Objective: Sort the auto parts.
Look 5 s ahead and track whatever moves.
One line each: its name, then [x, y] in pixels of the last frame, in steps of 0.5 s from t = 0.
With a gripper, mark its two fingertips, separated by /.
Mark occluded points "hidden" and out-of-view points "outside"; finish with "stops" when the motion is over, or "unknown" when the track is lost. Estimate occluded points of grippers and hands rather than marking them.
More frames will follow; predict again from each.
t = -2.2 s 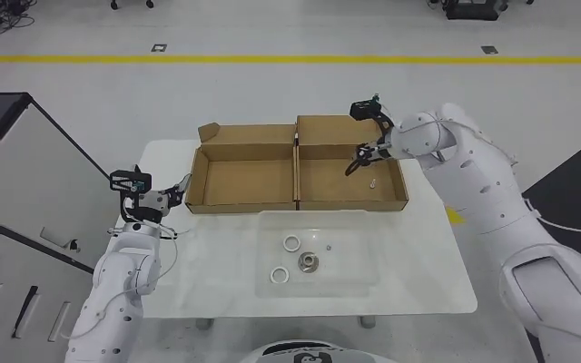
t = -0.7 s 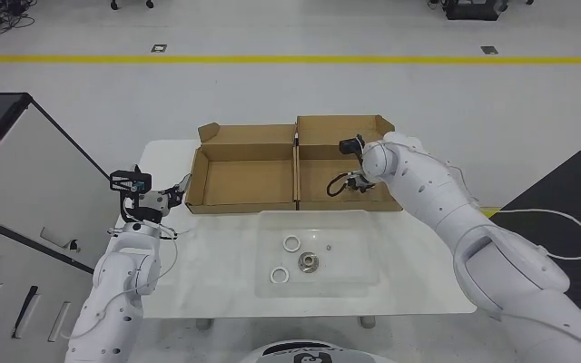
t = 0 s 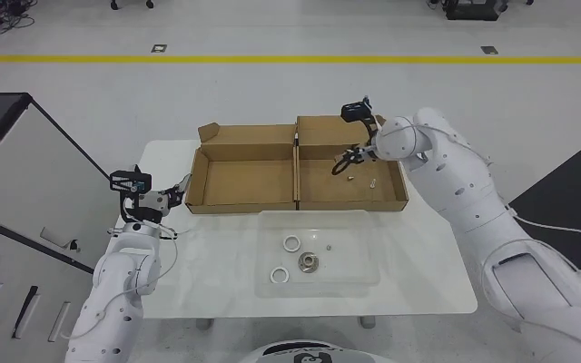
robot's right gripper: [334, 162]/[376, 151] [330, 185]/[372, 160] [313, 224]/[351, 191] [313, 237]/[349, 201] [310, 263]/[343, 225] [314, 262]/[341, 232] [323, 256]/[339, 233] [328, 259]/[339, 235] [326, 256]/[336, 236] [325, 254]/[334, 236] [330, 245]/[330, 245]

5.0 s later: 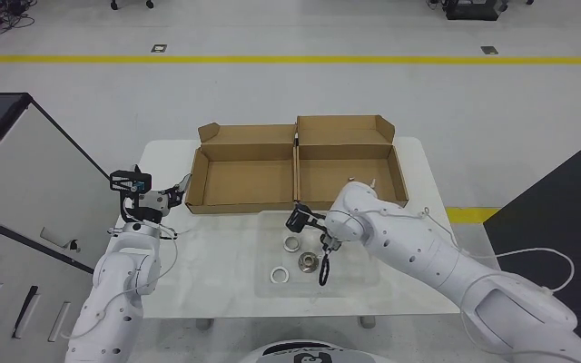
small silver bolt: hidden [314, 241] [321, 240] [338, 222] [377, 179] [417, 136] [418, 114] [438, 110] [379, 123] [400, 124] [444, 102]
robot's right gripper: [330, 245]/[330, 245] [317, 238]/[317, 238] [325, 235]/[325, 234] [325, 211]/[325, 211] [389, 175]/[389, 175] [415, 139]/[414, 139] [405, 114]/[403, 115] [468, 114]/[467, 115] [356, 127]/[355, 127] [403, 123]/[401, 123] [410, 108]/[408, 109]

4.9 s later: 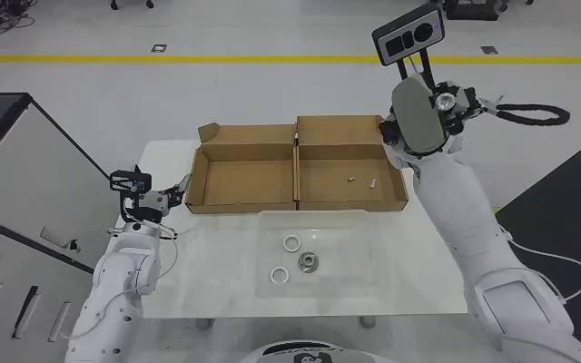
small silver bolt: [445, 102] [439, 106] [436, 109] [437, 110] [397, 92] [367, 97] [348, 121] hidden hidden hidden hidden
robot's right gripper: [429, 105]/[427, 106] [358, 124]/[356, 125] [422, 113]/[420, 113] [421, 113]/[420, 113] [385, 90]/[384, 91] [369, 98]/[369, 98] [351, 120]/[351, 121] [350, 152]/[351, 152] [354, 170]/[355, 170] [360, 177]/[361, 177] [356, 178]/[364, 178]

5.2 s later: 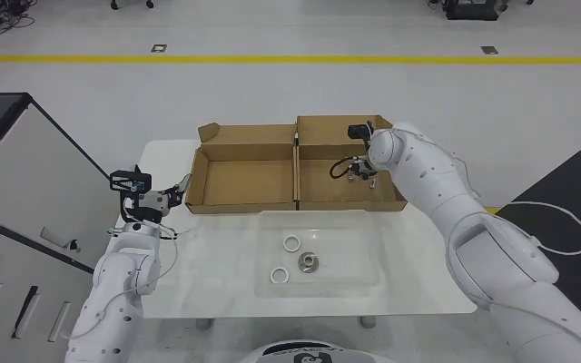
robot's left gripper: [133, 169]/[192, 177] [133, 169]/[192, 177] [133, 169]/[192, 177] [133, 169]/[192, 177] [133, 169]/[192, 177] [133, 169]/[192, 177] [166, 162]/[222, 184] [222, 171]/[266, 215] [281, 193]/[310, 247] [296, 207]/[319, 260] [300, 207]/[322, 260]
robot's right gripper: [350, 174]/[367, 173] [326, 145]/[365, 148] [326, 129]/[354, 137] [410, 143]/[399, 159] [490, 155]/[441, 172] stops

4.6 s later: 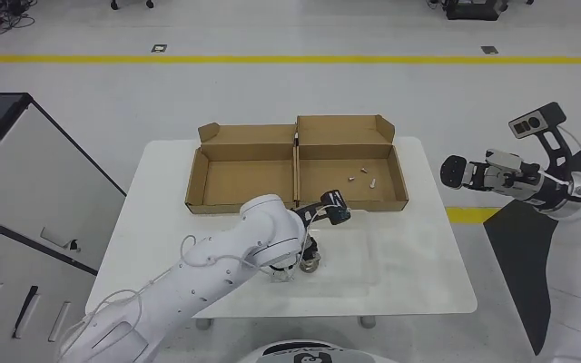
robot's left gripper: [296, 209]/[318, 262] [300, 207]/[322, 260] [300, 209]/[317, 263] [301, 213]/[314, 267] [301, 223]/[306, 263] [303, 230]/[304, 270] [310, 242]/[310, 273] [310, 247]/[311, 274] stops

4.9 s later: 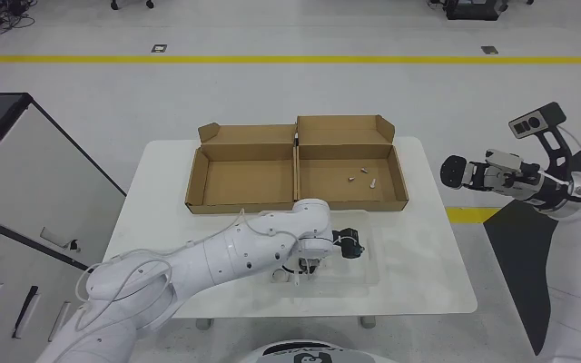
round metal flange hub: [309, 262] [309, 262] [313, 258] hidden [323, 229] [320, 201] [318, 179] [305, 169] [292, 161] [212, 123] [281, 152]
robot's left gripper: [307, 247]/[308, 273] [309, 259]/[309, 263] [314, 252]/[314, 257] [320, 249]/[320, 254] [325, 228]/[326, 233] [320, 196]/[321, 201] [318, 174]/[316, 179] [300, 159]/[296, 164] [294, 156]/[289, 161] [221, 120]/[210, 125] [284, 148]/[278, 153]

